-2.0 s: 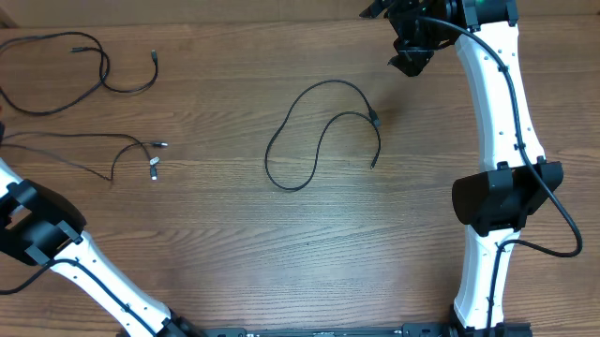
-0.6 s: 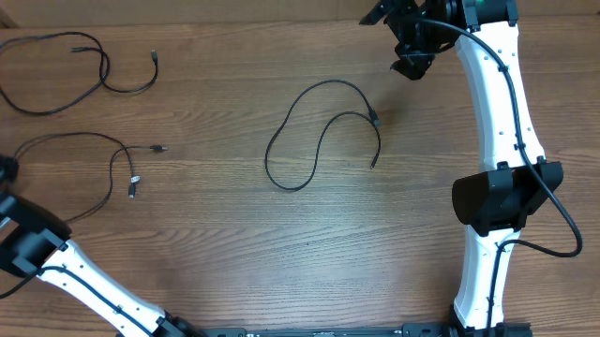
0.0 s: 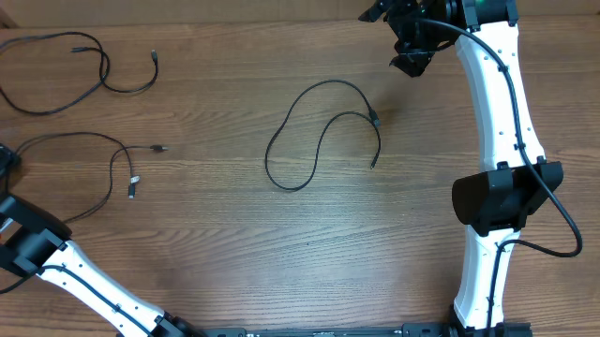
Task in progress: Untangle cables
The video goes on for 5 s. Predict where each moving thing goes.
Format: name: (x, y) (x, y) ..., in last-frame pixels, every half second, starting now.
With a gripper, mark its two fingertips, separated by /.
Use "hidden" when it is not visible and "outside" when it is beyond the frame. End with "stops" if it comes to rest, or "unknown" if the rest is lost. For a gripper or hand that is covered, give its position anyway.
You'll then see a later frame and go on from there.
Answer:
thin black cable with white tag: (86, 168) (74, 164) (66, 160) (66, 160) (66, 160) (66, 160) (66, 159) (65, 158) (62, 152) stops
robot's left gripper: outside/(17, 165) outside outside (52, 152)/(63, 111) (34, 133)/(51, 90) (42, 201)/(62, 158) (72, 215)/(78, 183) (71, 192)/(71, 190) (61, 188)/(78, 150) (110, 131)/(129, 97) (247, 144)/(283, 131)
robot's right gripper: (363, 21)/(391, 60) (362, 19)/(391, 58) (357, 21)/(386, 59) (340, 29)/(373, 63) (338, 37)/(372, 68) (340, 32)/(374, 63) (340, 32)/(375, 64) (340, 32)/(375, 64) (341, 32)/(376, 63) (353, 36)/(389, 65) (424, 36)/(456, 71)

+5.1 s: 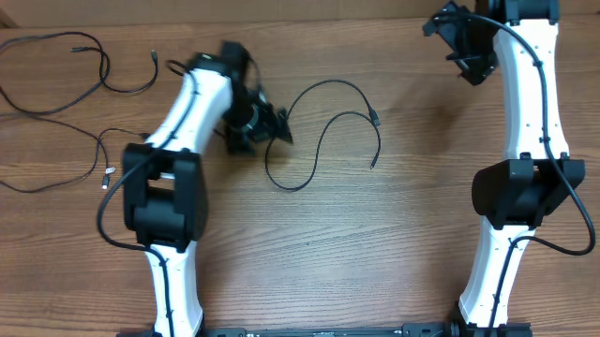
black USB cable: (322, 133) (322, 133) (318, 129) (178, 117) (184, 149) (162, 182) (111, 207) (91, 211) (89, 208) (81, 197) (77, 192)
robot's left gripper: (256, 154)/(292, 142) (271, 174)/(286, 171) (261, 151)/(262, 151) (205, 57)/(205, 57) (170, 78)/(170, 77) (98, 154)/(98, 154) (25, 209)/(25, 208) outside outside outside (1, 229)/(20, 206)

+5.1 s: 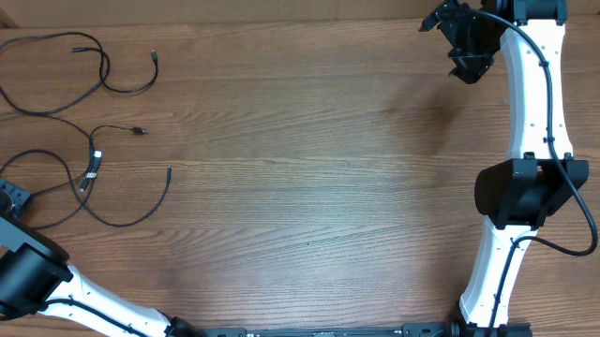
black USB cable: (77, 192) (76, 188) (77, 185) (76, 185) (75, 186) (68, 187) (64, 210) (59, 234) (58, 241) stops
robot's left gripper: (3, 226)/(19, 207) (11, 212)/(11, 212) outside (1, 221)/(20, 199) (10, 210)/(11, 210) outside outside outside outside/(12, 209) (31, 242)/(45, 221) (45, 226)/(45, 226)

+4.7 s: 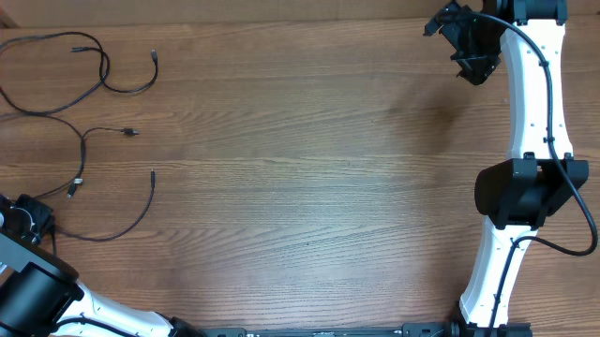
black USB cable: (58, 241) (58, 241) (54, 244) (47, 248) (47, 248) (48, 248) (51, 247) (53, 246) stops
robot's left gripper: (42, 232)/(49, 222) (55, 218)/(55, 218) (21, 228)/(21, 228) outside/(4, 238) (24, 233)/(38, 211) (53, 226)/(54, 225) (70, 224)/(71, 224) (93, 208)/(96, 207) (72, 137)/(95, 132) (170, 75)/(184, 74) (79, 75)/(149, 81)
robot's right gripper: (428, 36)/(459, 71) (428, 36)/(459, 71) (428, 36)/(459, 71) (428, 36)/(459, 71) (428, 35)/(459, 70) (428, 35)/(459, 70) (428, 33)/(459, 69) (428, 33)/(459, 68) (425, 32)/(456, 68) (403, 52)/(429, 76) (390, 58)/(437, 75)

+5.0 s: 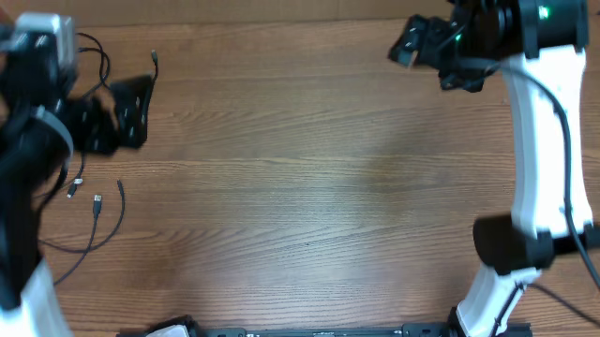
robot's left gripper: (79, 75)/(149, 81) (53, 120)/(135, 119) (64, 126)/(140, 122) (69, 124)/(142, 119) (75, 116)/(144, 110) (83, 107)/(147, 99) (94, 102)/(152, 91) (102, 101)/(156, 89) stops
robot's right gripper: (390, 58)/(437, 75) (380, 102)/(444, 97) (389, 113)/(455, 108) (388, 109)/(453, 104) (389, 112)/(455, 107) (409, 79)/(474, 77) (447, 123)/(501, 126) (439, 176)/(489, 175) (433, 187)/(482, 184) stops

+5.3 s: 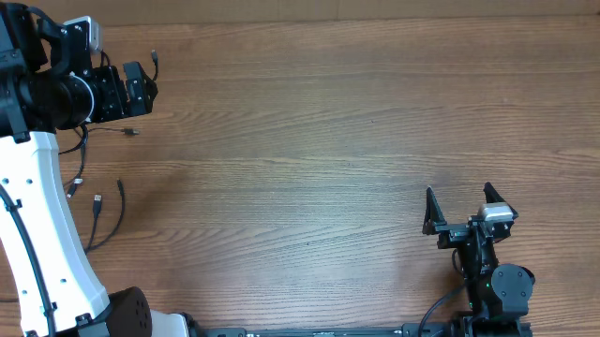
robot's left gripper: (102, 101)/(156, 89) (103, 102)/(156, 90) (130, 126)/(179, 117) (162, 204)/(214, 207) (168, 177)/(222, 190) (161, 184)/(216, 193) (161, 196)/(213, 198) (150, 200)/(201, 194) stops

